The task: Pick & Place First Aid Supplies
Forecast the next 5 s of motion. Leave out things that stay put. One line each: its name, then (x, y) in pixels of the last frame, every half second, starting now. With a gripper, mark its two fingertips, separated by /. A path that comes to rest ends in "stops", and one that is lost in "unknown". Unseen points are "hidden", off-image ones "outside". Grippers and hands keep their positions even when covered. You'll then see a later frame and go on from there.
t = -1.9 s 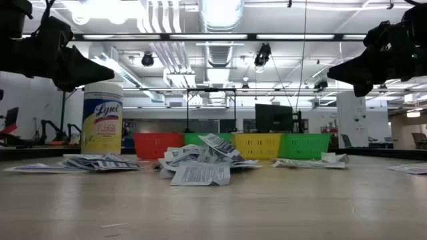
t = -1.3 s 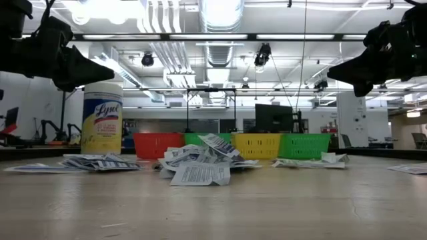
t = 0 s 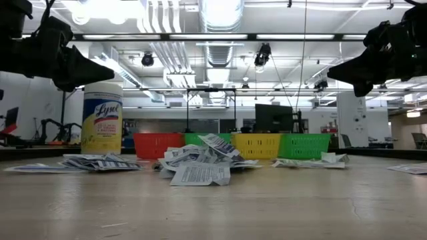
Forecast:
robot's left gripper: (112, 83)/(112, 81) (112, 83)/(112, 81) (115, 56)/(115, 51) (115, 51)/(115, 46) stops
robot's right gripper: (329, 73)/(327, 75) (329, 72)/(327, 76) (328, 60)/(326, 64) (332, 27)/(330, 32) (316, 25)/(315, 28) (293, 41)/(291, 44) (294, 54)/(290, 60) (297, 59)/(290, 68) (313, 57)/(305, 68) (383, 66)/(367, 80) (411, 120)/(387, 130)

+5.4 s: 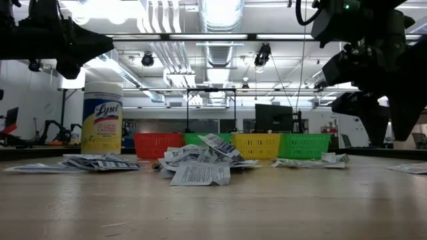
small white first aid packet: (408, 169) (408, 169) (408, 169) (408, 169) (406, 168) (405, 167) (406, 167) (408, 167) (385, 165) (382, 165) (385, 167)
robot's right gripper: (400, 141)/(380, 147) (407, 152)/(386, 154) (407, 162)/(388, 163) (404, 178)/(389, 176) (395, 172)/(388, 171) (392, 171)/(390, 171) (391, 168)/(391, 168) (388, 169)/(388, 169) (368, 166)/(368, 166) (369, 167)/(366, 166) (374, 167)/(365, 164)

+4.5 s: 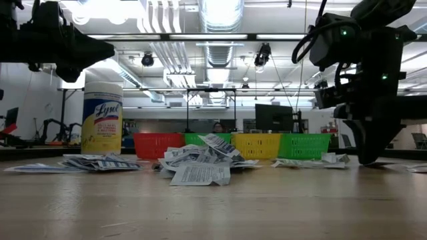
small white first aid packet: (382, 165) (385, 167) (387, 168) (387, 167) (384, 165) (384, 165) (380, 155) (370, 133) (360, 114) (350, 94) (333, 88)
robot's right gripper: (369, 167)/(366, 166) (374, 167)/(365, 164) (375, 158)/(365, 157) (391, 171)/(380, 169) (388, 174)/(383, 172) (385, 174)/(385, 174) (373, 157)/(373, 157) (368, 133)/(368, 133) (344, 104)/(344, 105) (341, 102)/(341, 102) (324, 95)/(324, 95)

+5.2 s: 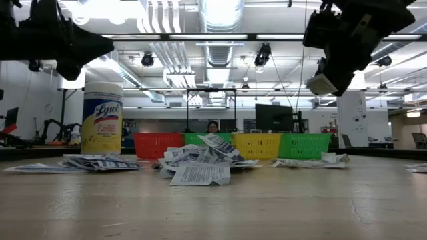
small white first aid packet: (322, 85) (278, 82) (230, 80) (187, 78) (175, 71) (171, 63) stops
robot's left gripper: (115, 53)/(115, 49) (116, 51)/(116, 46) (118, 40)/(116, 34) (134, 33)/(133, 28) (149, 55)/(150, 51) (159, 65)/(161, 62) (159, 65)/(162, 61) (161, 66)/(164, 61) (162, 66)/(168, 57) (166, 67)/(172, 59) (177, 66)/(183, 59)
robot's right gripper: (314, 92)/(314, 92) (273, 88)/(273, 88) (213, 77)/(213, 77) (181, 78)/(181, 78) (173, 62)/(173, 62) (175, 61)/(175, 61) (176, 60)/(176, 60) (177, 60)/(177, 60) (177, 61)/(177, 61) (176, 60)/(176, 60) (174, 58)/(174, 58)

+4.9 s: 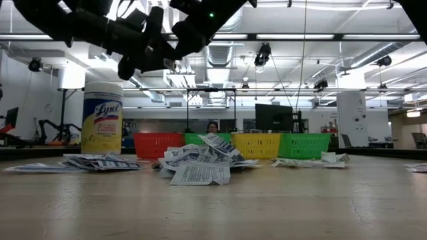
small white first aid packet: (170, 61) (173, 63) (174, 63) (175, 64) (175, 66) (173, 73) (166, 87) (159, 102) (165, 117) (162, 135) hidden
robot's left gripper: (177, 65)/(183, 58) (177, 65)/(182, 60) (176, 69)/(178, 67) (178, 68)/(178, 68) (178, 70)/(178, 70) (174, 76)/(174, 76) (172, 81)/(172, 81) (158, 109)/(158, 109) (163, 122)/(163, 122) (163, 137)/(163, 137) (162, 141)/(162, 141)
robot's right gripper: (174, 58)/(174, 58) (177, 60)/(177, 60) (178, 61)/(178, 61) (178, 62)/(178, 61) (180, 64)/(180, 64) (177, 63)/(177, 63) (185, 71)/(188, 67) (233, 94)/(233, 89) (252, 82)/(253, 79) (280, 67)/(281, 69) (292, 61)/(292, 64)

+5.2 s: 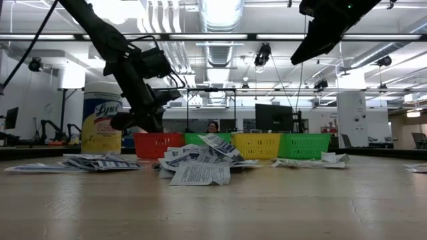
robot's left gripper: (163, 141)/(163, 141) (159, 143)/(163, 141) (161, 129)/(168, 125) (159, 102)/(167, 97) (165, 94)/(169, 88) (154, 93)/(158, 85) (152, 82)/(155, 75) stops
robot's right gripper: (292, 61)/(292, 64) (292, 62)/(292, 64) (292, 62)/(292, 64) (292, 62)/(293, 65) (307, 65)/(304, 71) (386, 78)/(376, 89) outside/(419, 108) outside/(412, 139) outside outside outside

